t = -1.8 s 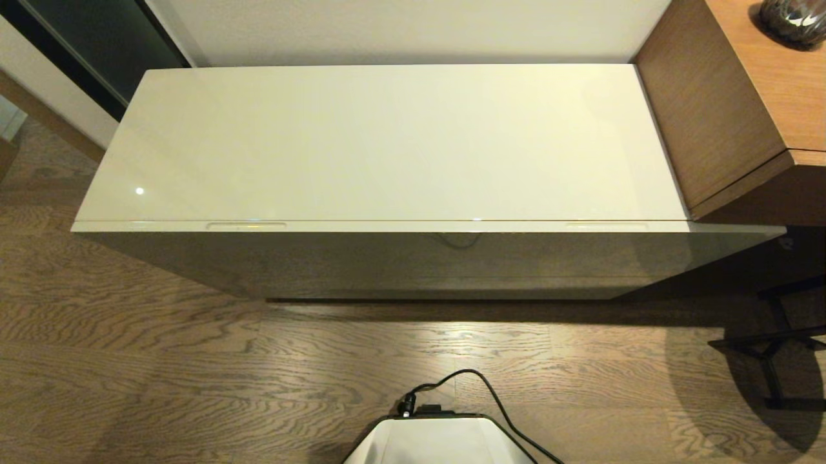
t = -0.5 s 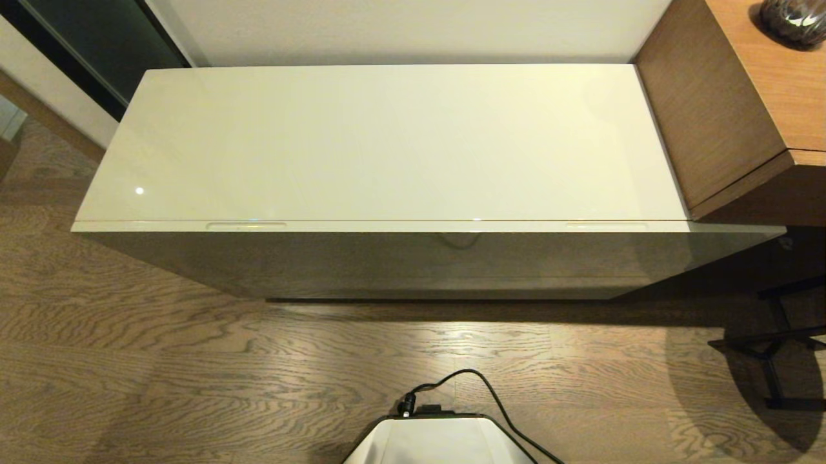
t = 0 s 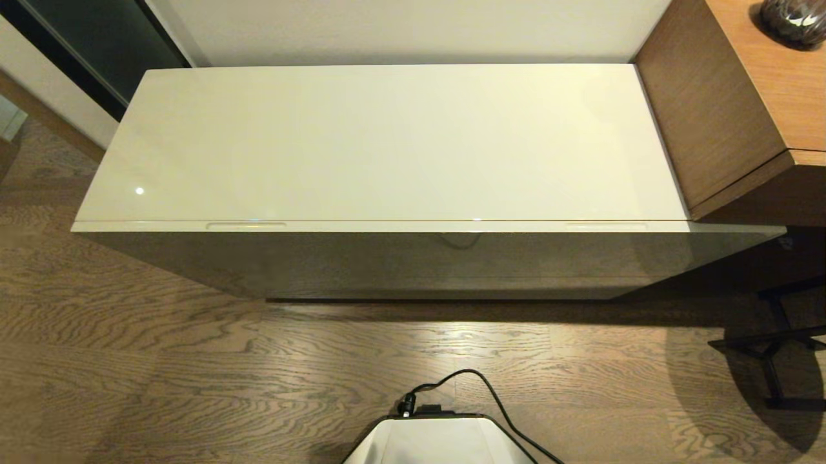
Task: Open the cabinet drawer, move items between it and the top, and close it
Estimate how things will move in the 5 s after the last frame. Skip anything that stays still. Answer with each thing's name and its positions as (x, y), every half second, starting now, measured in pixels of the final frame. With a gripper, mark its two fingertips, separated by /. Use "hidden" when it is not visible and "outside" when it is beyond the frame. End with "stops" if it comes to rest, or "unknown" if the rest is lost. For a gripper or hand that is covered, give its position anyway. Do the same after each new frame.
robot's right gripper: outside outside outside (707, 192)/(709, 192) (627, 214)/(628, 215) (613, 226)/(614, 226) (611, 223)/(613, 224) (612, 214)/(614, 215) (610, 213)/(611, 214) (607, 229)/(608, 229) (604, 261)/(606, 262)

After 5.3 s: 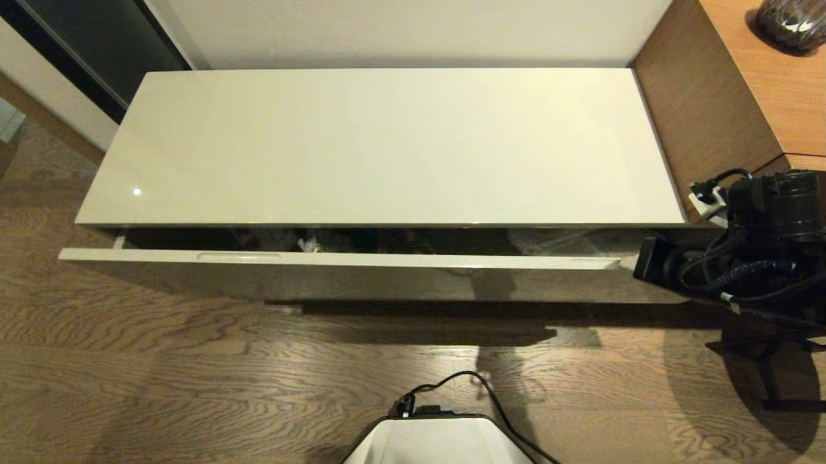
white cabinet drawer: (427, 263) (427, 288) (427, 310) (427, 327) stops
wrapped white slippers: hidden (577, 268) (581, 287) (585, 307) stops
robot's right gripper: (610, 286)/(612, 286) (658, 334)/(660, 334) (819, 439)/(821, 440) outside outside outside outside outside outside outside outside

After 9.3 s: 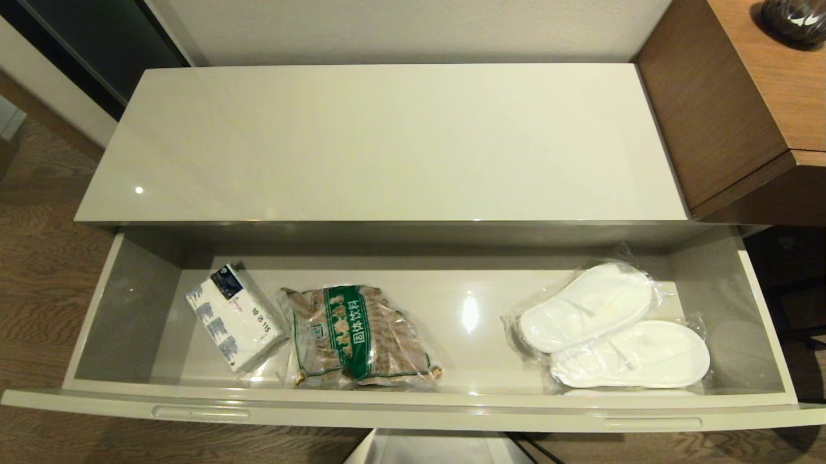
robot's right gripper: outside outside outside outside outside outside outside outside outside (734, 272)/(736, 274) (666, 287)/(667, 288)

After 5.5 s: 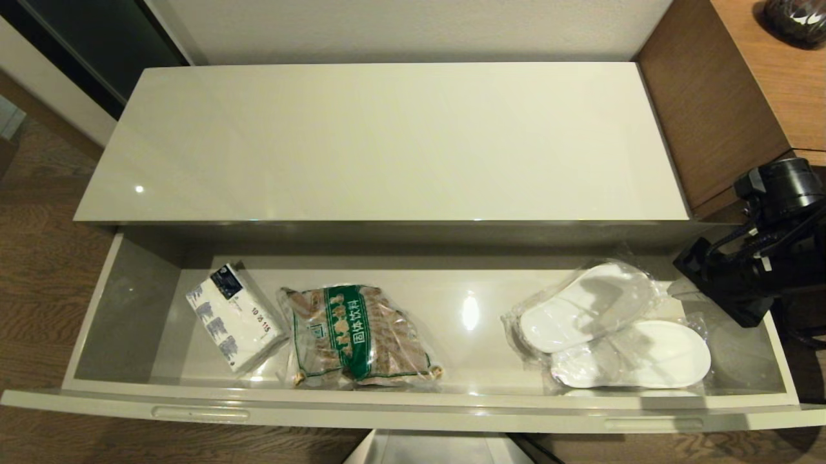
robot's right gripper: (663, 290)/(664, 292) (654, 282)/(656, 283) (639, 276)/(657, 293) (624, 269)/(661, 303) (622, 263)/(665, 304) (628, 260)/(671, 304) (620, 266)/(663, 308) (616, 275)/(658, 316) (610, 285)/(652, 326) (606, 297)/(646, 334) (616, 308)/(636, 327)

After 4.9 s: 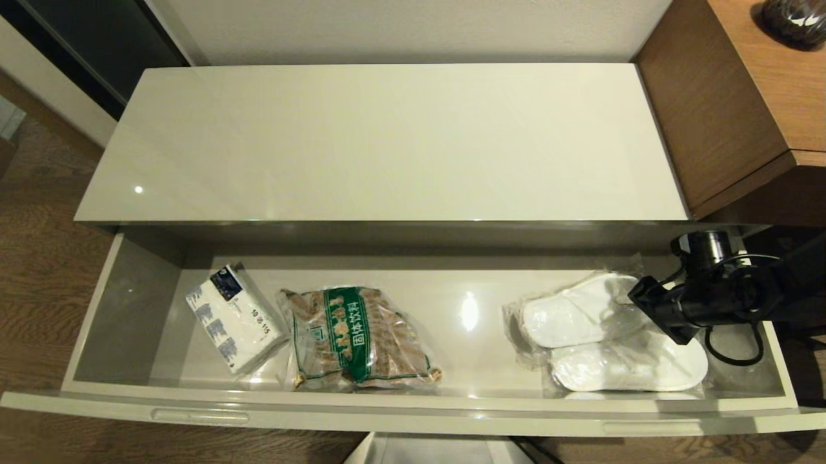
wrapped white slippers: (583, 312) (582, 309) (595, 292) (615, 275) (627, 260) (604, 290) stops
robot's right gripper: (613, 306)/(637, 328) (633, 303)/(634, 303) (656, 271)/(658, 272) (685, 243)/(686, 244) (720, 218)/(721, 219) (747, 215)/(749, 216) (689, 265)/(700, 275) (627, 252)/(661, 286) (602, 277)/(643, 315) (588, 298)/(629, 336) (592, 305)/(622, 332)

